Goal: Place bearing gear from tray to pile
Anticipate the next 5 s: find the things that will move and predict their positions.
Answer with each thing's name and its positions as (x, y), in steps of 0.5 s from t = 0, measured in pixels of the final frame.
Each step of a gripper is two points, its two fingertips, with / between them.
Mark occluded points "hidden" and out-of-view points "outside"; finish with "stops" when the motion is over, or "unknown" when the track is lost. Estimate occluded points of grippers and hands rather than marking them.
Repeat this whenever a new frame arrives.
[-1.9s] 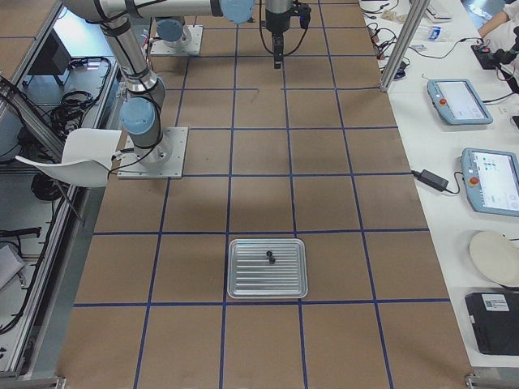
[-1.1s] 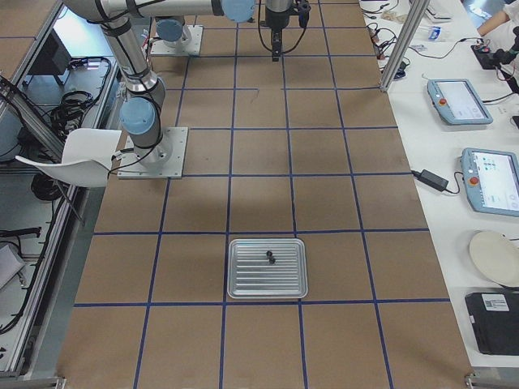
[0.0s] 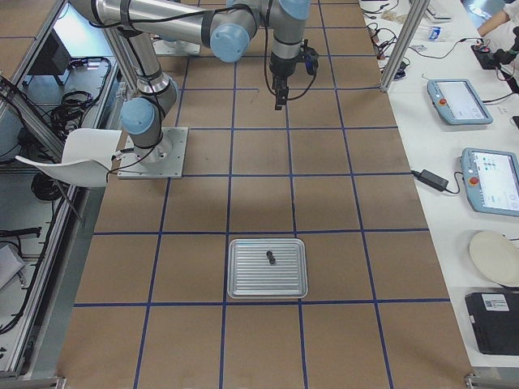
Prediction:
small black bearing gear: (269, 254) (269, 254) (269, 254) (269, 254) (269, 254) (269, 254) (269, 254) (268, 254) (267, 245) (268, 229) (276, 169)
robot's right gripper: (276, 88)/(278, 107) (271, 158)/(281, 180) (264, 208)/(281, 229) (258, 230)/(278, 248) (265, 244)/(288, 252) (263, 245)/(286, 249) (259, 249)/(279, 253) (261, 251)/(276, 254) (263, 255)/(270, 256) (266, 232)/(272, 235) (285, 164)/(289, 168)

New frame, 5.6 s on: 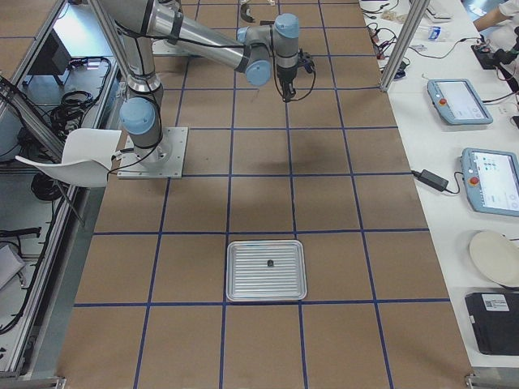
small black bearing gear: (285, 100) (279, 84) (272, 67) (271, 65) (270, 68) hidden hidden hidden hidden (270, 69) (270, 69)
robot's left gripper: outside outside outside outside outside/(276, 1) (278, 17)/(278, 27) (276, 42)/(273, 53) (275, 54)/(272, 64) (274, 60)/(272, 70) (273, 64)/(272, 70) (273, 65)/(272, 69)
robot's right gripper: (286, 98)/(288, 102) (277, 64)/(277, 68) (273, 58)/(273, 61) (274, 59)/(275, 68) (287, 66)/(286, 81) (291, 102)/(286, 118) (287, 150)/(285, 170) (274, 204)/(274, 228) (263, 245)/(265, 268) (264, 255)/(265, 272) (265, 257)/(266, 269)

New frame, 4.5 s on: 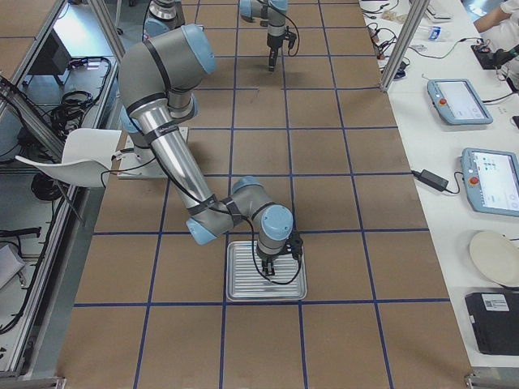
small black bearing gear: (270, 69) (270, 69) (273, 60) (276, 49) hidden hidden hidden hidden hidden hidden hidden
robot's left gripper: (274, 63)/(272, 70) (273, 65)/(272, 70) (272, 66)/(272, 68) (277, 49)/(276, 52) (284, 16)/(285, 18) outside/(279, 0) outside/(271, 1) (270, 9)/(270, 11) (268, 12)/(269, 14) (268, 12)/(268, 15) (273, 3)/(274, 11)
robot's right gripper: (263, 256)/(265, 272) (264, 256)/(266, 269) (267, 256)/(269, 269) (269, 256)/(271, 268) (270, 258)/(271, 266) (270, 257)/(271, 263) (288, 206)/(288, 212) (303, 132)/(303, 137) (293, 85)/(293, 88) (276, 70)/(275, 73) (270, 69)/(270, 72)

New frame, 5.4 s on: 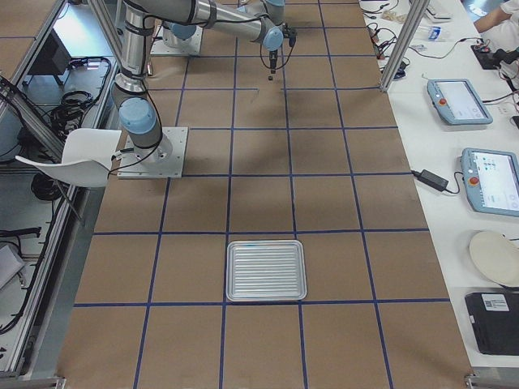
robot's left gripper: outside/(281, 5) (291, 7)/(290, 16) (290, 29)/(289, 38) (285, 52)/(285, 63) (274, 66)/(273, 77) (271, 71)/(270, 79) (272, 71)/(271, 79) (271, 76)/(270, 78) (277, 67)/(277, 69) (288, 32)/(289, 35) (283, 7)/(283, 9)
robot's right gripper: (273, 63)/(273, 73) (288, 67)/(290, 81) (283, 58)/(286, 74) (283, 56)/(286, 71) (289, 52)/(292, 67) (287, 50)/(290, 65) (284, 48)/(288, 64) (281, 49)/(285, 65) stops

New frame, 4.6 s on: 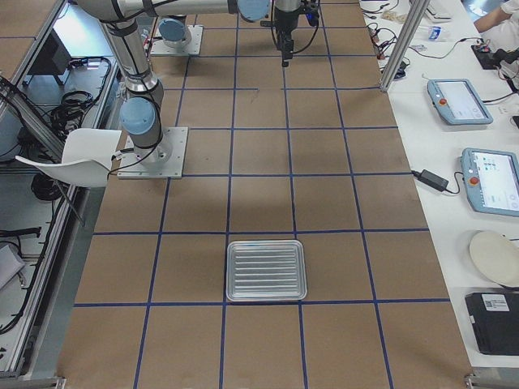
robot's left gripper: (288, 26)/(289, 28) (281, 4)/(281, 6) (275, 3)/(275, 4) (271, 5)/(271, 7) (267, 7)/(267, 9) (266, 9)/(266, 10) (266, 7)/(266, 10) outside/(274, 4) outside outside outside

